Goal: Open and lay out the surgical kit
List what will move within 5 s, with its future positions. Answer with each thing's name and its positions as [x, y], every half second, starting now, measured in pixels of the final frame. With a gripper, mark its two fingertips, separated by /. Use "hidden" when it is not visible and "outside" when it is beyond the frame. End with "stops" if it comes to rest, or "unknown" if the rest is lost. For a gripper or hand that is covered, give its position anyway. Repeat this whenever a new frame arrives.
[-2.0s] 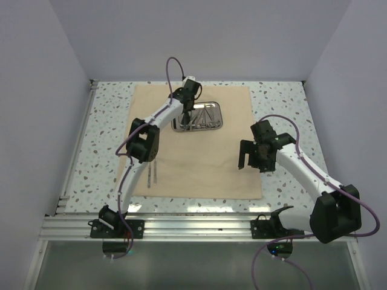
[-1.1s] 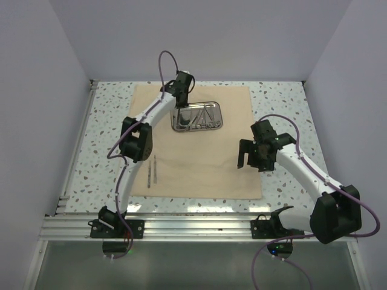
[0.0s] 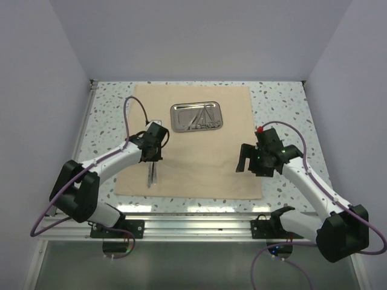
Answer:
slim steel scalpel handle: [152, 171] [152, 179] [152, 179] [152, 179] [152, 179] [152, 179] [152, 179] [152, 179] [152, 179] [152, 179] hidden
robot's left gripper: [154, 158]/[154, 158] [143, 153]/[163, 153] [172, 109]/[184, 111] [180, 120]/[188, 122] [182, 122]/[190, 124] [182, 126]/[189, 128] [186, 123]/[191, 124] [189, 122]/[189, 122] [177, 117]/[177, 117] [168, 151]/[168, 151] [181, 181]/[181, 181]
robot's right gripper: [237, 170]/[256, 174] [238, 171]/[256, 175] [240, 172]/[258, 177] [243, 174]/[262, 180] [242, 176]/[261, 181] [242, 176]/[261, 181] [241, 176]/[260, 181] [241, 175]/[260, 180] [240, 171]/[259, 176] [236, 169]/[255, 173] [235, 171]/[253, 175]

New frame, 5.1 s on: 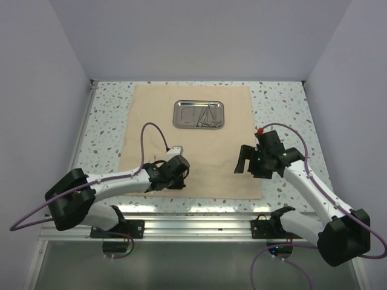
steel tweezers: [200, 117] [200, 117] [200, 117] [200, 117] [200, 117] [198, 117] [182, 110] [167, 166] [172, 175] [177, 177] [177, 177]
robot's left gripper: [182, 183]/[183, 183] [186, 159]/[198, 159] [186, 121]/[196, 122] [189, 109]/[198, 110] [191, 113]/[198, 114] [193, 114]/[193, 114] [184, 104]/[184, 104] [167, 159]/[167, 159] [175, 169]/[175, 169] [176, 169]/[184, 169] [186, 120]/[194, 120]

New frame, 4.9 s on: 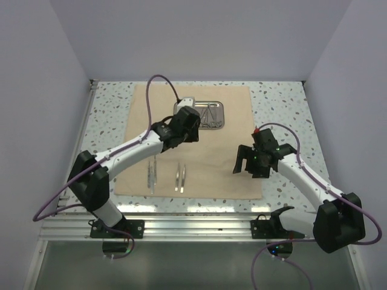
thin steel tweezers: [202, 117] [202, 117] [202, 117] [201, 117] [199, 116] [193, 112] [183, 149] [182, 170] stops
robot's left gripper: [187, 134]/[196, 134] [193, 109]/[203, 111] [192, 112]/[203, 114] [192, 116]/[202, 118] [198, 116]/[198, 116] [195, 114]/[195, 114] [182, 138]/[182, 138] [182, 171]/[182, 171] [180, 162]/[191, 162] [171, 146]/[183, 146] [155, 155]/[167, 155]
robot's right gripper: [234, 172]/[252, 176] [235, 166]/[253, 170] [237, 166]/[256, 170] [237, 167]/[256, 170] [237, 167]/[256, 171] [237, 166]/[256, 170] [232, 163]/[250, 167] [232, 165]/[250, 169] [230, 157]/[248, 161] [212, 115]/[228, 118] [210, 113]/[222, 115]

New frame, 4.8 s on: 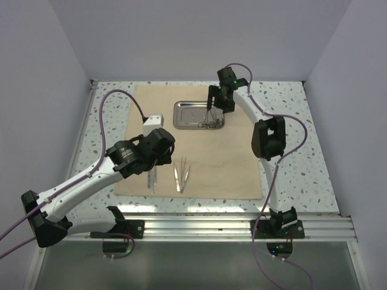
steel surgical scissors: [213, 117] [213, 117] [214, 117] [215, 116] [217, 112] [222, 133] [227, 166] [228, 175] [228, 181] stops
robot's left gripper: [156, 155]/[168, 154] [154, 153]/[166, 154] [148, 151]/[160, 151] [149, 152]/[160, 152] [150, 152]/[161, 152] [151, 152]/[162, 152] [151, 141]/[174, 141] [154, 131]/[176, 132] [151, 131]/[174, 131] [144, 137]/[166, 137] [141, 137]/[163, 138]
robot's right gripper: [209, 110]/[223, 112] [210, 117]/[220, 118] [212, 120]/[215, 120] [214, 119]/[216, 119] [218, 114]/[220, 114] [219, 129]/[220, 129] [226, 173]/[227, 173] [219, 177]/[234, 179] [201, 119]/[218, 119] [206, 111]/[220, 111] [208, 121]/[219, 121]

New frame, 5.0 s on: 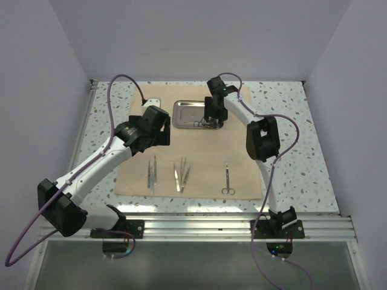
robot's left gripper: [140, 137]/[163, 138] [136, 137]/[158, 138] [133, 136]/[156, 137] [133, 137]/[156, 137] [133, 136]/[155, 136] [137, 136]/[159, 136] [128, 144]/[151, 142] [129, 147]/[152, 146] stops
robot's right gripper: [208, 121]/[219, 122] [210, 121]/[217, 121] [213, 120]/[215, 120] [213, 119]/[214, 120] [212, 112]/[212, 112] [211, 128]/[224, 131] [201, 113]/[213, 114] [203, 121]/[213, 121] [204, 116]/[214, 115] [207, 116]/[216, 115] [201, 107]/[212, 105]

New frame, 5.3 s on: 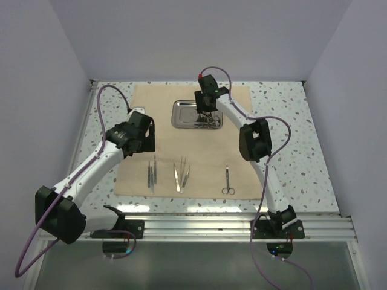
steel surgical scissors: [207, 115] [206, 116] [204, 115] [207, 116] [220, 131] [232, 175] [235, 184] stops
robot's left gripper: [125, 147]/[147, 147] [123, 147]/[144, 147] [123, 148]/[145, 147] [123, 148]/[145, 147] [125, 147]/[147, 146] [142, 134]/[163, 134] [159, 125]/[181, 125] [182, 118]/[202, 121] [196, 113]/[213, 116] [198, 112]/[209, 114] [200, 112]/[200, 112]
robot's right gripper: [200, 112]/[210, 110] [200, 114]/[204, 113] [201, 113]/[202, 113] [204, 110]/[205, 109] [217, 125]/[218, 125] [232, 173]/[233, 173] [226, 173]/[239, 174] [237, 162]/[250, 162] [248, 166]/[262, 166] [245, 165]/[259, 166] [245, 165]/[258, 165]

